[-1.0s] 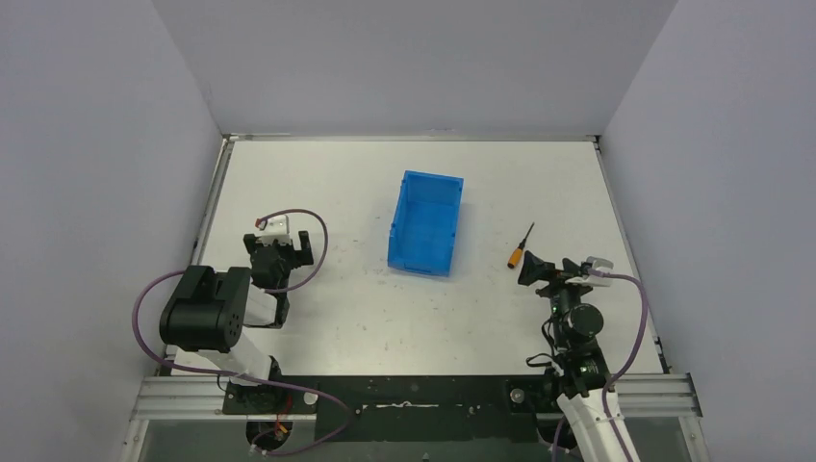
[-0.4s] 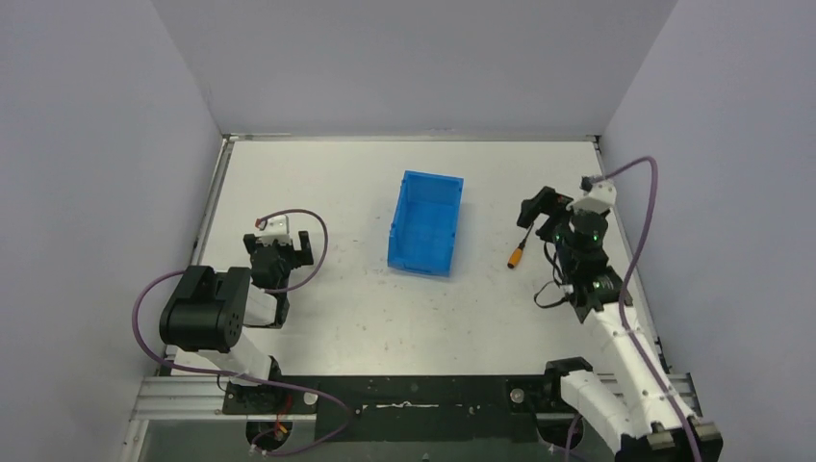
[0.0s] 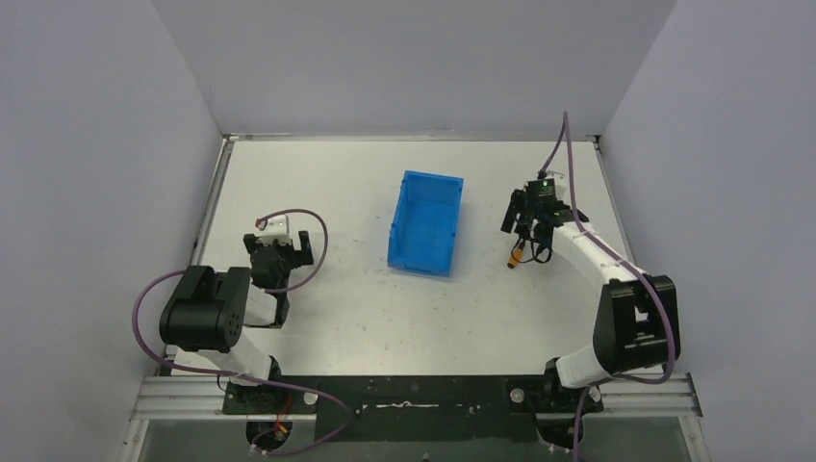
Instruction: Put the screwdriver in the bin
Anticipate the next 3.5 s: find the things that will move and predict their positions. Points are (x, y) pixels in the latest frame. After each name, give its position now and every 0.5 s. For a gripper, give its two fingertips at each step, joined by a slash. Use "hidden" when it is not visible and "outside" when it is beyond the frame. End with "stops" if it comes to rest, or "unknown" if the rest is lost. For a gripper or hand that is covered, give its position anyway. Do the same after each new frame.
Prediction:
orange-handled screwdriver: (520, 246) (520, 248) (523, 191) (435, 194) (424, 236) stops
right gripper: (505, 230)/(542, 239) (514, 254)/(524, 255) (515, 199)/(527, 201) (428, 204)/(440, 204) (420, 245)/(431, 244) (412, 236)/(435, 235) (435, 215)/(474, 218) (497, 208)/(535, 219)

